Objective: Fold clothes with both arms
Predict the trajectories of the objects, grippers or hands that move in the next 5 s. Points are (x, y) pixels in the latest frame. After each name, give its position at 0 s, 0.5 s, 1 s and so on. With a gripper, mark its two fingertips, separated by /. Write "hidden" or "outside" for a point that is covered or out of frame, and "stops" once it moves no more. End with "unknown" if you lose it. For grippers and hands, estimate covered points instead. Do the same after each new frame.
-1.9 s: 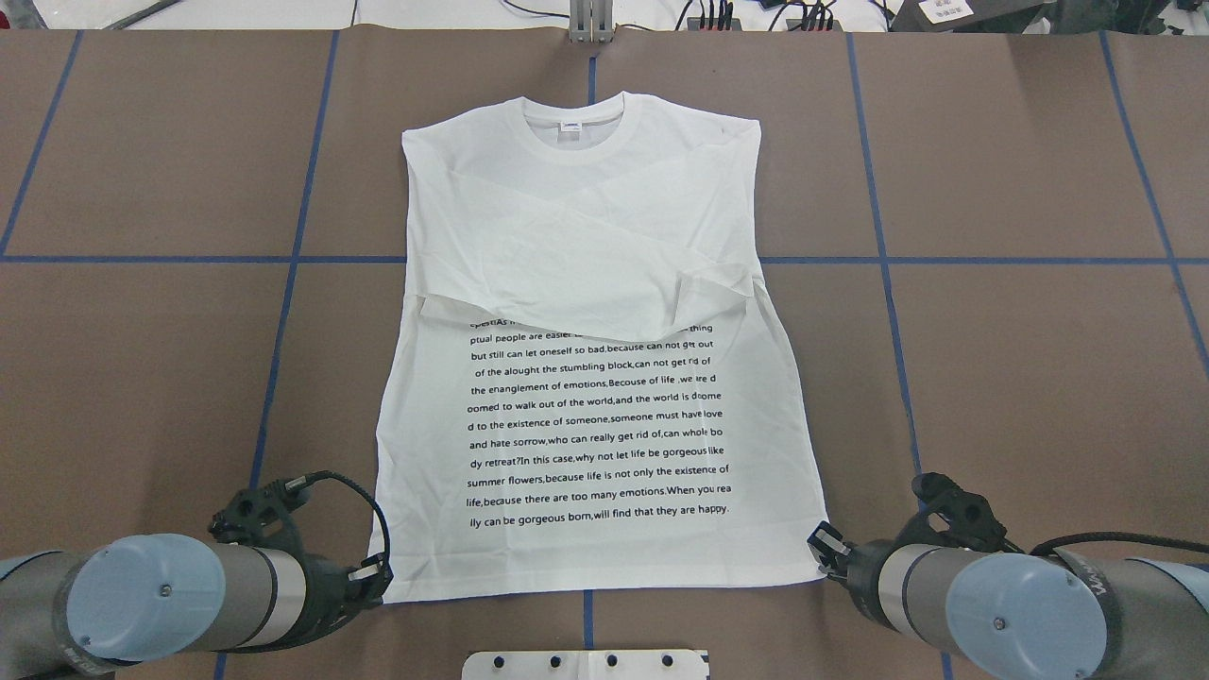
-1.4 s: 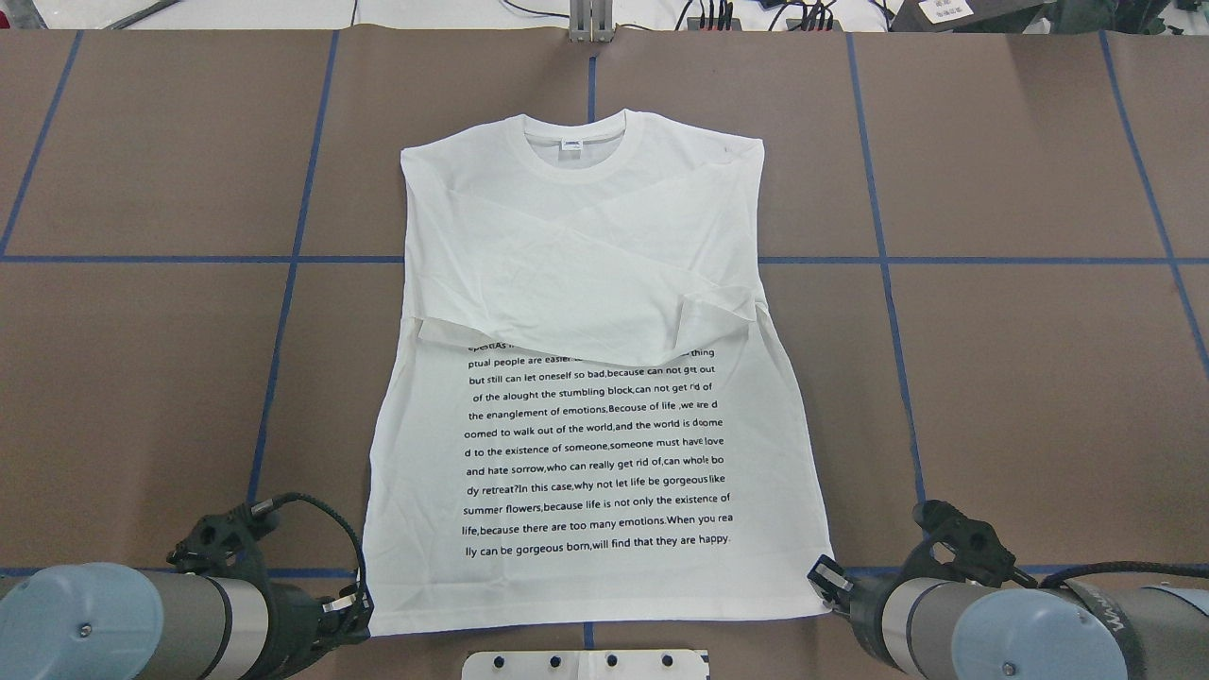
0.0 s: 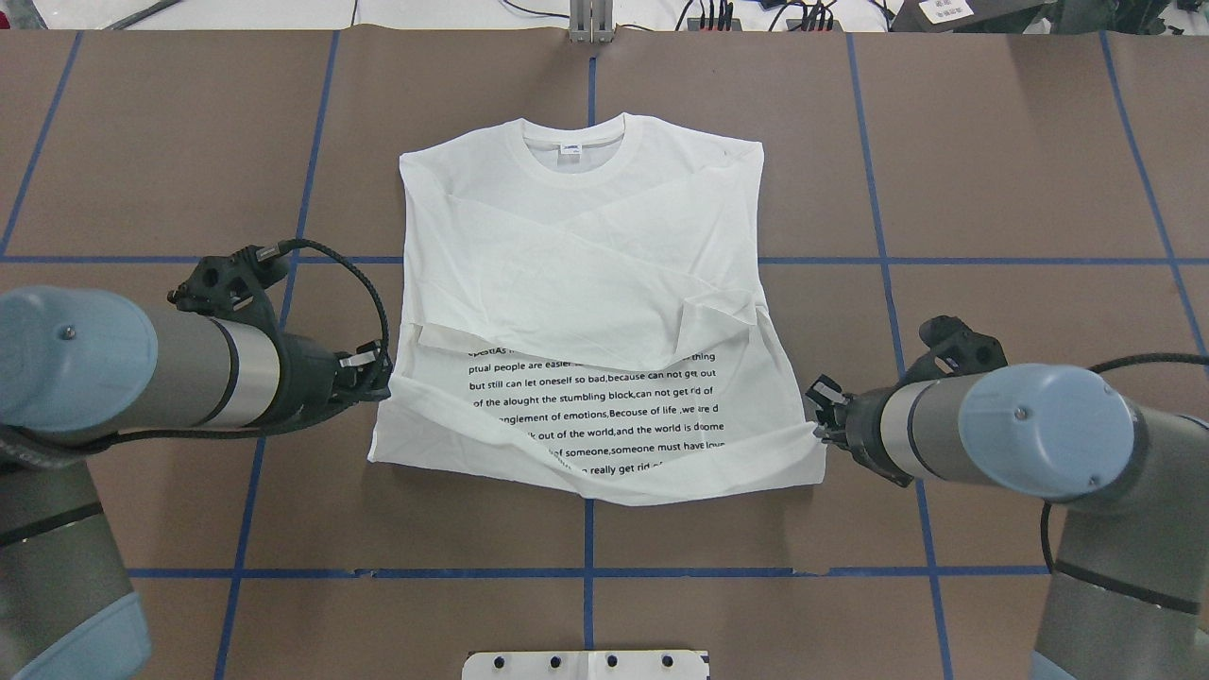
white printed T-shirt: (589, 312) (589, 283) (588, 265) (584, 254) (584, 249) stops
robot's left gripper: (383, 391)/(384, 390) (374, 292)/(375, 291) (366, 212)/(367, 212) (376, 177)/(377, 176) (390, 171)/(391, 170) (392, 160)/(393, 159) (392, 159)/(393, 159) (389, 162)/(390, 162) (387, 163)/(388, 163) (382, 158)/(389, 155) (372, 141)/(384, 135)
robot's right gripper: (822, 429)/(824, 432) (820, 319)/(823, 321) (817, 243)/(819, 245) (793, 215)/(795, 217) (781, 184)/(783, 186) (782, 163)/(785, 164) (776, 164)/(778, 165) (773, 166)/(775, 167) (769, 163)/(771, 164) (765, 157)/(778, 166) (746, 133)/(785, 162)

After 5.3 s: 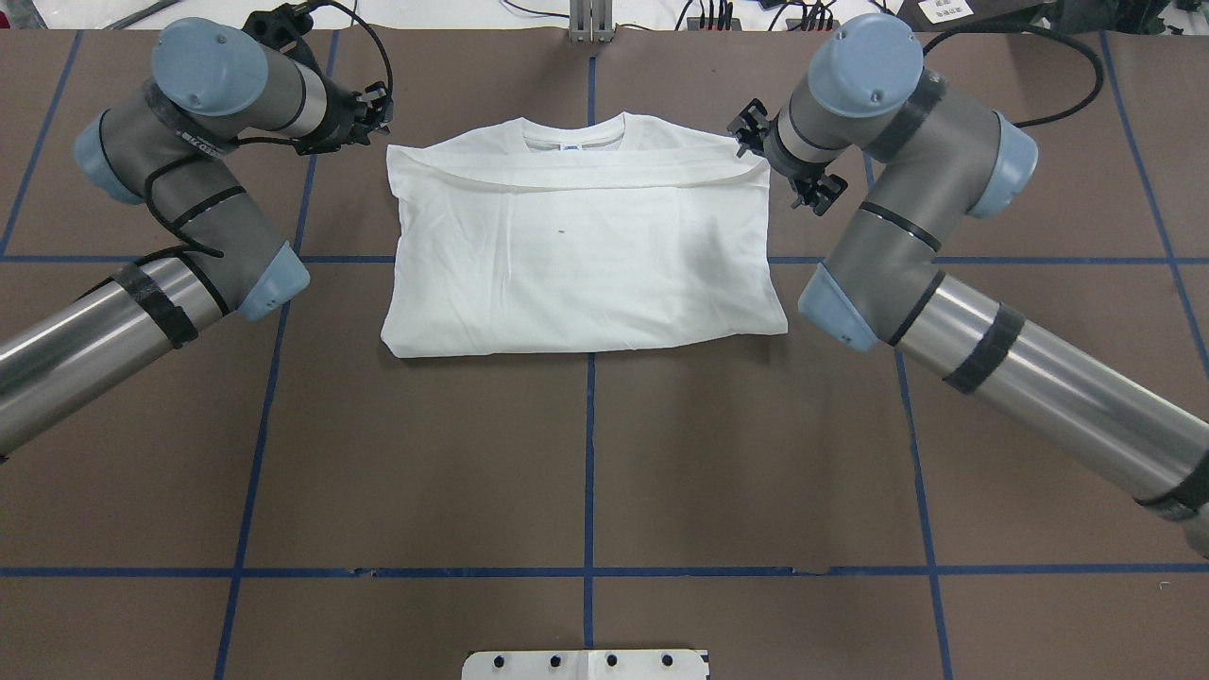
white printed T-shirt: (582, 240) (582, 240) (582, 240) (582, 240) (582, 240) (605, 267) (669, 343) (710, 407) (739, 463) stops
robot's left gripper: (368, 138)/(386, 129) (360, 139)/(377, 129) (359, 140)/(376, 131) (358, 141)/(375, 132) (358, 141)/(374, 132) (359, 140)/(375, 131) (375, 148)/(391, 139) (416, 233)/(433, 220) (470, 351)/(491, 332) (482, 417)/(508, 393) (490, 465)/(519, 440)
robot's right gripper: (745, 157)/(795, 202) (749, 250)/(795, 303) (745, 297)/(790, 349) (748, 315)/(784, 358) (765, 338)/(766, 340) (785, 352)/(786, 354) (823, 495)/(825, 497) (841, 664)/(843, 666) outside stops

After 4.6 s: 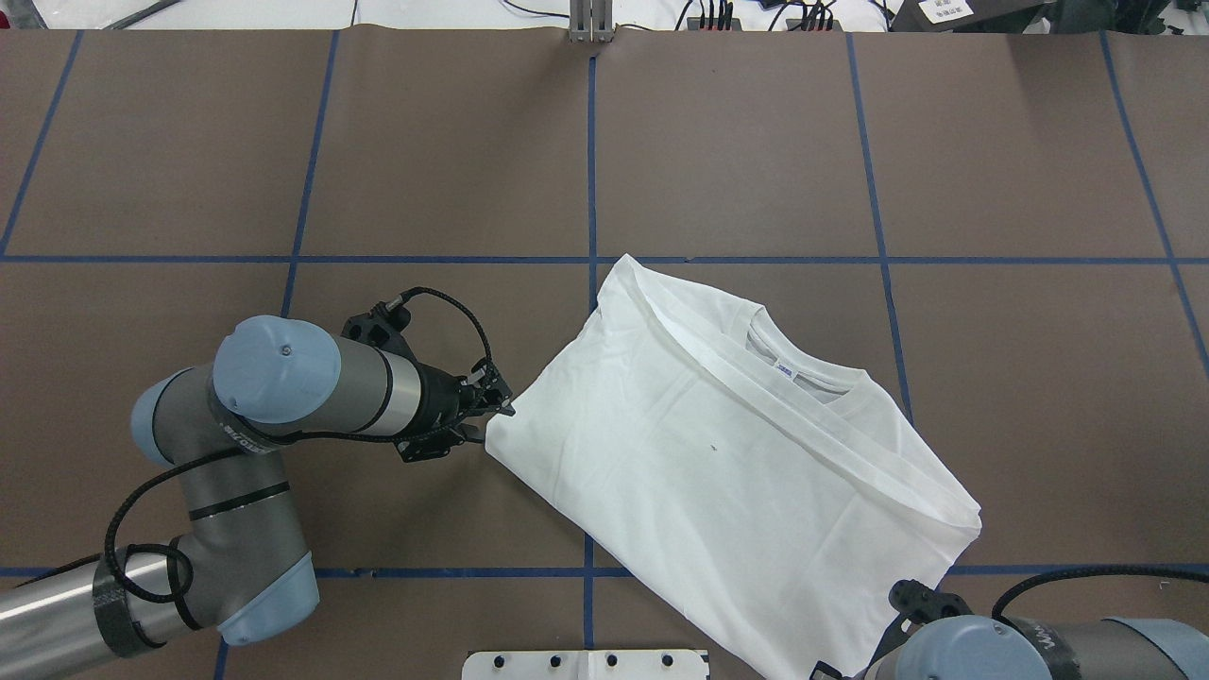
white printed T-shirt: (739, 463) (739, 463) (739, 463) (739, 463) (739, 463) (739, 463) (739, 463) (737, 462) (729, 458) (665, 415) (627, 364)
robot's left gripper: (482, 434)/(510, 409) (494, 468)/(522, 443) (503, 459)/(516, 448) (500, 426)/(501, 426) (490, 400)/(491, 399) (483, 425)/(510, 403) (490, 455)/(518, 431) (498, 448)/(506, 441) (491, 417)/(492, 416) (486, 266)/(488, 265) (497, 185)/(497, 184)
robot's right gripper: outside outside outside outside outside outside (822, 549)/(893, 614) (828, 515)/(895, 580) (815, 511)/(882, 576) (815, 504)/(880, 569) (782, 473)/(844, 539)

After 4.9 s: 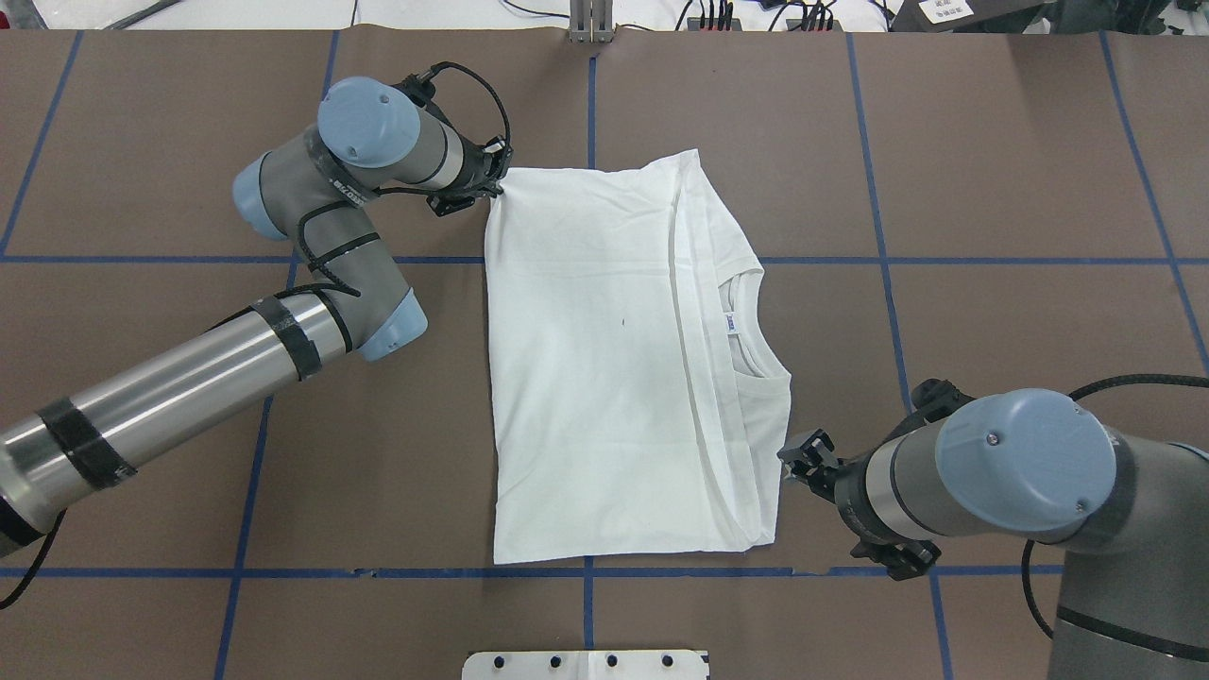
robot's left gripper: (496, 192)/(497, 191) (485, 178)/(509, 158) (457, 187)/(482, 166) (441, 190)/(466, 169) (436, 188)/(460, 167) stops
robot's right gripper: (792, 479)/(854, 545) (724, 460)/(786, 518) (718, 511)/(796, 532) (716, 511)/(794, 518) (724, 492)/(799, 496) (799, 487)/(877, 493) (768, 478)/(841, 516) (724, 482)/(771, 545) (720, 474)/(760, 532) (726, 484)/(764, 539) (733, 496)/(761, 536)

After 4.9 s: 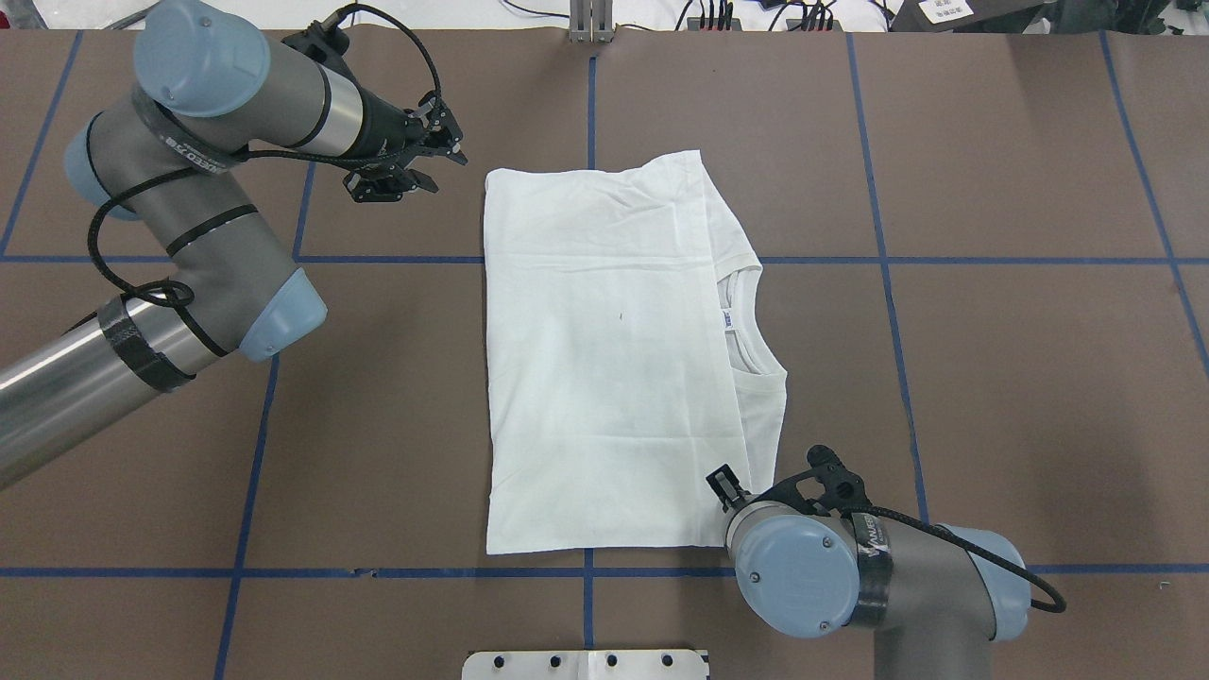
robot's left gripper: (436, 184)/(463, 159) (436, 185)/(464, 160) (436, 186)/(464, 161) (436, 186)/(464, 161) (437, 186)/(465, 160) (439, 185)/(466, 159) (463, 281)/(488, 251) (485, 453)/(510, 422) (487, 540)/(514, 510) (490, 563)/(516, 533) (505, 550)/(506, 549)
robot's right gripper: (730, 494)/(762, 539) (737, 497)/(763, 534) (738, 498)/(770, 543) (740, 504)/(769, 545) (750, 519)/(758, 530) (753, 521)/(755, 524) stops

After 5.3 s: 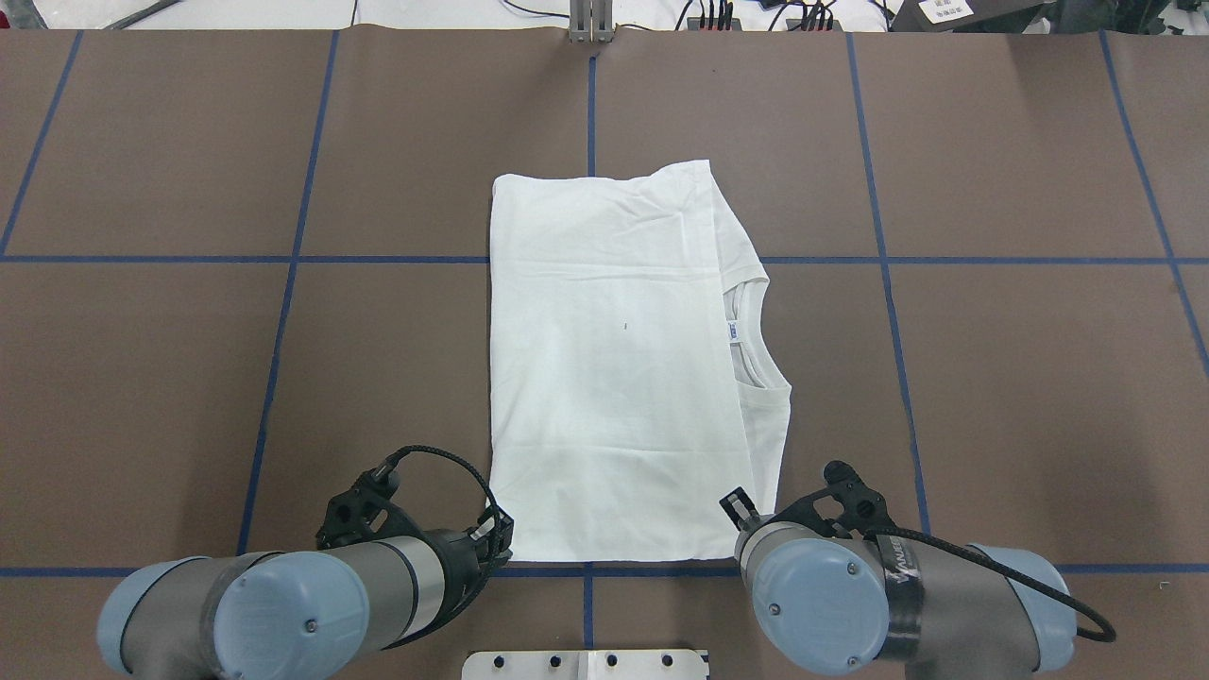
white printed T-shirt: (631, 368) (633, 396) (635, 396) (633, 354) (632, 343) (625, 327) (619, 312) (616, 300) stops
robot's left gripper: (504, 552)/(505, 550) (507, 595)/(509, 593) (510, 517)/(511, 515) (509, 392)/(510, 390) (499, 320)/(500, 319) (494, 274)/(496, 272) (488, 235)/(490, 234) (477, 223)/(479, 222) (458, 200)/(477, 184) (420, 185)/(469, 144) (321, 191)/(383, 173)
robot's right gripper: (757, 534)/(759, 537) (778, 564)/(781, 567) (776, 501)/(778, 504) (771, 388)/(774, 390) (746, 309)/(748, 311) (718, 264)/(720, 266) (709, 230)/(711, 232) (709, 213)/(713, 217) (698, 180)/(736, 210) (722, 154)/(774, 193) (842, 147)/(905, 177)

